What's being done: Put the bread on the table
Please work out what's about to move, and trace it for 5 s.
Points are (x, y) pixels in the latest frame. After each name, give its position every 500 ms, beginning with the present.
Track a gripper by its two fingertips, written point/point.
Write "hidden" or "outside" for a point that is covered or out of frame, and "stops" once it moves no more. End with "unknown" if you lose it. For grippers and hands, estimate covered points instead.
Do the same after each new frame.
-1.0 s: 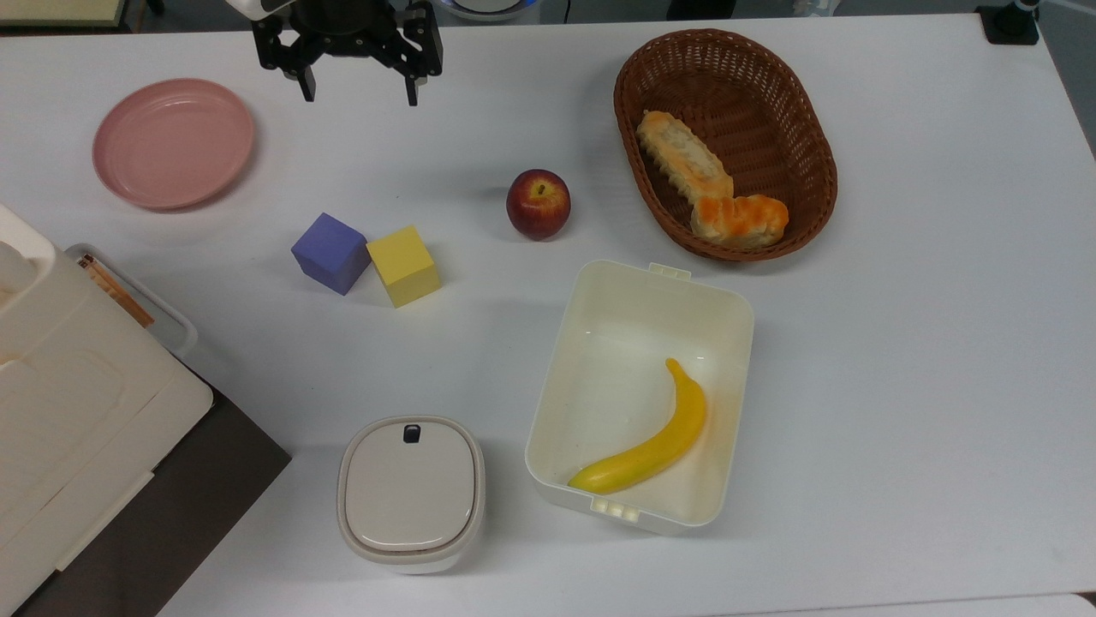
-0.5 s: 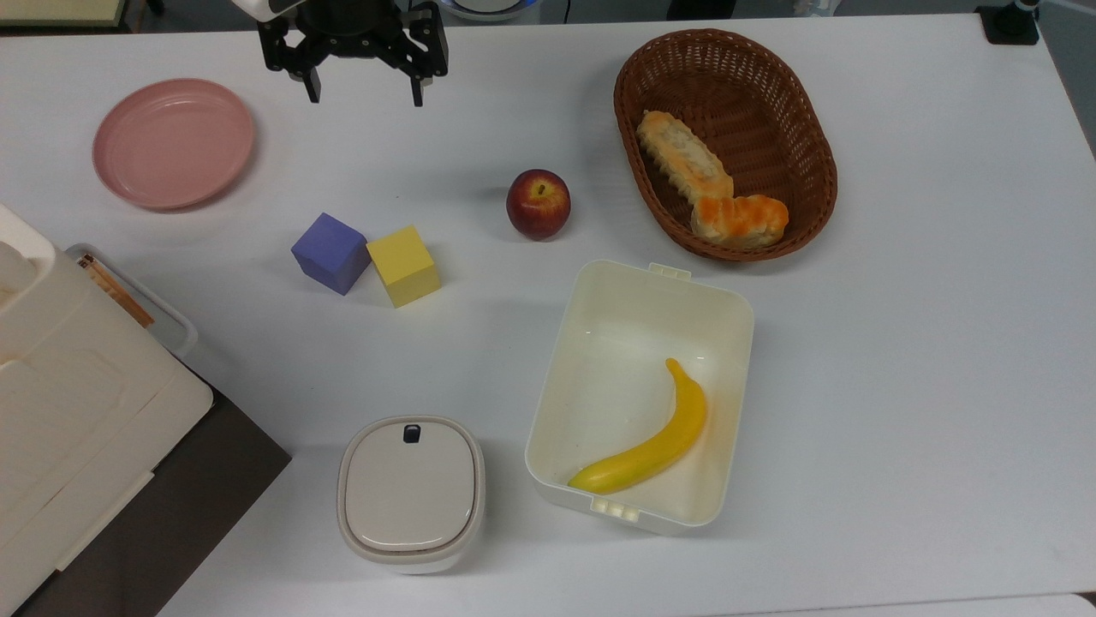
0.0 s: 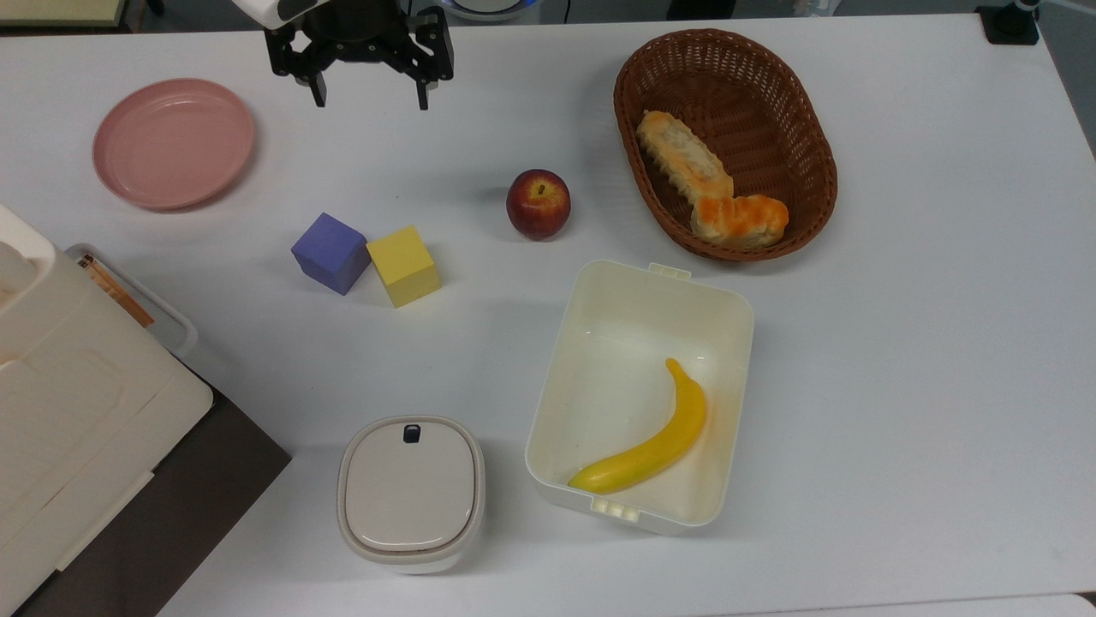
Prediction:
orange-topped bread roll: (740, 221) (740, 221) (740, 221) (740, 221) (740, 221) (740, 221) (737, 220) (741, 217) (698, 159) (546, 143) (460, 204)
gripper: (324, 100)/(419, 103) (341, 109)/(434, 110) (427, 125)/(517, 124) (573, 133)/(656, 135) (659, 159)/(735, 171) (688, 199)/(759, 215) (713, 210)/(742, 217) (729, 208)/(731, 209) (694, 138)/(696, 139) (532, 124)/(534, 124) (408, 127)/(443, 127)

